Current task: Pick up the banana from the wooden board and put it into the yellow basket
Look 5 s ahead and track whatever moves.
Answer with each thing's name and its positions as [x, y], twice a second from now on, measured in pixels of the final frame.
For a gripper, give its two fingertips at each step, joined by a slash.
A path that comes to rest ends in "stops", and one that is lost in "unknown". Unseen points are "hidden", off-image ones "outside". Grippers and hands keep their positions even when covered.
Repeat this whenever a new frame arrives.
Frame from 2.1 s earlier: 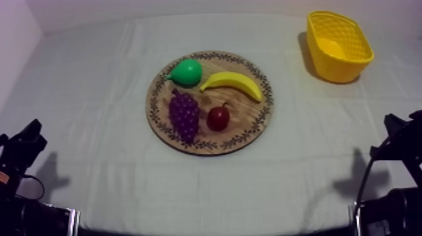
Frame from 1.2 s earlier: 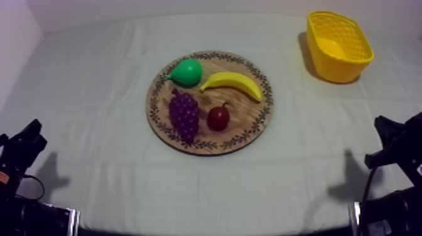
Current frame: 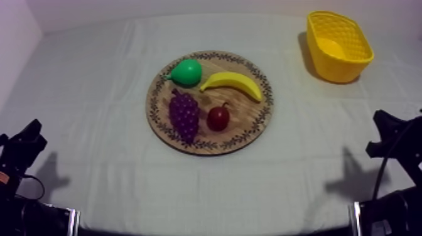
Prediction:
yellow banana: [232, 82] [232, 82] [232, 82] [232, 82] [232, 82] [232, 82] [232, 82] [232, 82] [232, 82] [231, 83] [233, 71]
right gripper: [377, 113]/[369, 150] [375, 81]/[372, 122] [360, 36]/[369, 72] [326, 28]/[341, 58] [287, 47]/[300, 72] [262, 67]/[278, 84] [255, 81]/[272, 90] [246, 85]/[257, 93] [244, 86]/[250, 96] [241, 81]/[244, 95] [241, 65]/[243, 80]

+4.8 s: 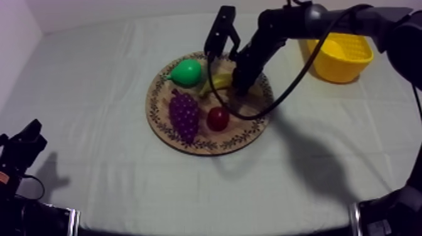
yellow banana: [229, 83] [239, 52] [288, 17] [333, 14] [342, 26] [341, 37] [338, 42] [336, 48] stops
right gripper: [238, 77]/[240, 93] [246, 46]/[248, 59] [294, 10]/[293, 22] [343, 6]/[341, 16] [351, 18]/[351, 28] [351, 27]/[353, 36] [353, 27]/[356, 34] [356, 27]/[359, 33] [360, 62]/[360, 75] [367, 108]/[363, 135] [375, 122]/[366, 155]

